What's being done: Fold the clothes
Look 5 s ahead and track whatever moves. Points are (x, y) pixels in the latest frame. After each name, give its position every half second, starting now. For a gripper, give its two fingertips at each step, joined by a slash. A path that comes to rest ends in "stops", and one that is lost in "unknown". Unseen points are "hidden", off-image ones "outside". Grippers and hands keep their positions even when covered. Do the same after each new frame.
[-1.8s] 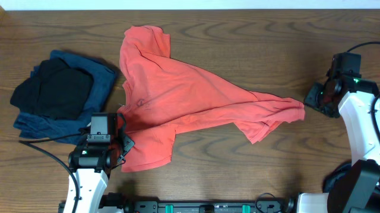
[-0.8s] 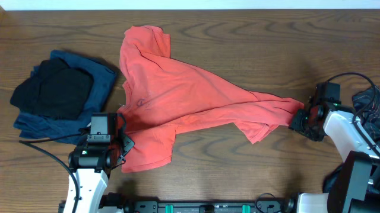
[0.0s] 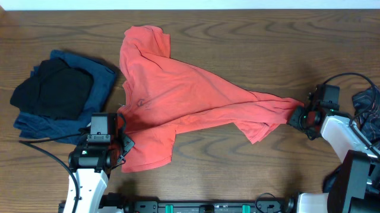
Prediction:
red t-shirt: (183, 104) (183, 104) (183, 104) (183, 104) (183, 104) (192, 96) (220, 90) (238, 93) (242, 98) (237, 92) (228, 54)
robot's left gripper: (120, 146)/(121, 146) (120, 146)/(121, 146) (120, 146)/(121, 146) (120, 146)/(121, 146) (120, 146)/(121, 146) (113, 117)/(114, 117) (91, 84)/(92, 84) (90, 87)/(91, 87) (91, 84)/(92, 83) (91, 55)/(92, 55) (126, 13)/(126, 13)
robot's right gripper: (290, 118)/(302, 125) (289, 116)/(300, 122) (292, 116)/(298, 120) (292, 118)/(297, 121) (294, 121)/(294, 121) (300, 104)/(300, 104) (367, 65)/(367, 65) outside outside outside (350, 4)/(350, 4)

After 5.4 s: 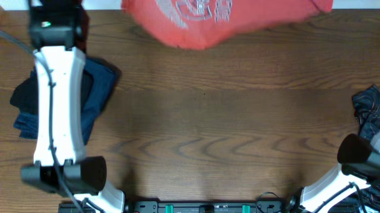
red t-shirt: (217, 9) (221, 31) (232, 72) (230, 87) (229, 92) (229, 82) stops
robot's left gripper: outside (122, 48)/(123, 47) (138, 119)/(139, 118) (142, 156)/(143, 155) (140, 143)/(141, 143) (146, 103)/(147, 103) (150, 94)/(151, 93) (149, 90)/(149, 90) (140, 95)/(148, 89) (143, 100)/(152, 93) (143, 111)/(155, 103)
robot's right gripper: outside outside (355, 101)/(355, 101) (336, 134)/(336, 134) (357, 125)/(357, 125) (348, 104)/(348, 104) (332, 97)/(332, 97) (332, 94)/(332, 94) (332, 88)/(336, 91) (324, 105)/(328, 109) (320, 122)/(321, 123)

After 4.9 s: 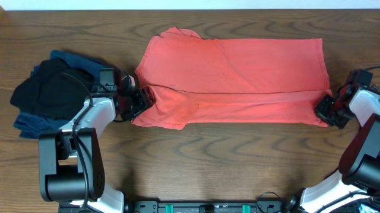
red t-shirt: (229, 80) (234, 90) stops
robot's left gripper: (143, 110)/(154, 102) (138, 113)/(155, 103) (150, 105)/(175, 102) (148, 120)/(174, 119) (160, 128)/(183, 131) (163, 126)/(187, 130) (159, 127)/(182, 132) (166, 128)/(185, 134) (183, 120)/(195, 126) (186, 121)/(195, 126) (187, 123)/(193, 126)
robot's right gripper: (319, 118)/(321, 120) (327, 139)/(327, 139) (328, 139)/(328, 139) (327, 131)/(328, 131) (325, 126)/(326, 128) (323, 124)/(327, 128) (318, 127)/(324, 132) stops

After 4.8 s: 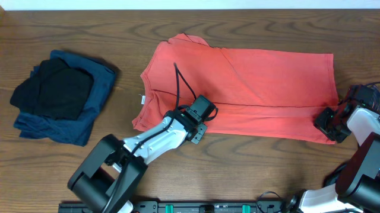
robot's left gripper: (186, 124)/(195, 129) (190, 121)/(191, 121) (192, 91)/(193, 92) (182, 87)/(192, 92) (172, 100)/(185, 106) (172, 110)/(186, 115) (175, 105)/(184, 107) (183, 92)/(184, 92) (194, 107)/(194, 107) (151, 93)/(156, 92) (149, 112)/(154, 111)
robot's right gripper: (318, 126)/(325, 132) (318, 126)/(325, 132) (318, 126)/(325, 132) (318, 126)/(325, 132) (319, 123)/(326, 129) (323, 114)/(330, 121) (323, 114)/(330, 121) (321, 117)/(329, 123) (320, 117)/(327, 124) (321, 120)/(329, 127) (321, 116)/(330, 123)

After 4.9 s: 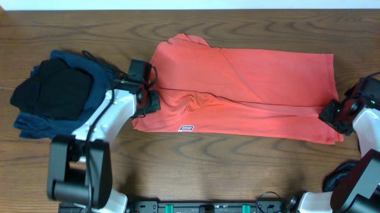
red t-shirt: (235, 91) (235, 91) (234, 101) (234, 111) (233, 115) stops
robot's left gripper: (147, 109)/(152, 108) (149, 116)/(154, 115) (145, 133)/(150, 132) (140, 157)/(144, 156) (133, 109)/(154, 103) (141, 52)/(163, 47) (155, 53)/(174, 53) (166, 57)/(183, 57) (169, 57)/(179, 57) (173, 62)/(174, 62) (173, 51)/(173, 51)
robot's right gripper: (322, 115)/(331, 122) (313, 124)/(322, 130) (315, 137)/(321, 141) (319, 148)/(324, 152) (318, 123)/(334, 135) (295, 112)/(322, 125) (292, 109)/(317, 121) (291, 109)/(316, 121) (291, 110)/(316, 121) (291, 110)/(316, 122) (294, 111)/(319, 123)

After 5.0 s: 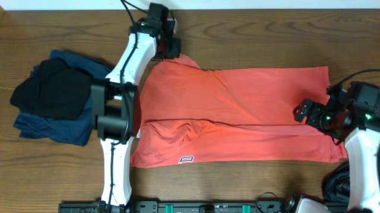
red t-shirt: (233, 115) (233, 115) (233, 115) (233, 115) (233, 115) (234, 117) (234, 122) (234, 132) (234, 136) stops
robot's left gripper: (173, 51)/(173, 51) (172, 50)/(172, 49) (172, 51)/(172, 51) (171, 52)/(172, 52) (171, 52)/(172, 52) (161, 53)/(162, 53) (150, 77)/(150, 77) (148, 95)/(148, 95) (147, 127)/(148, 127) (148, 144)/(149, 144) (153, 147)/(154, 147)
robot's right gripper: (294, 111)/(319, 123) (298, 91)/(323, 102) (308, 62)/(332, 71) (311, 63)/(334, 71) (320, 68)/(322, 69) (324, 76)/(324, 76) (336, 92)/(336, 92) (358, 117)/(358, 117) (353, 124)/(353, 124) (347, 129)/(347, 129) (347, 129)/(347, 129)

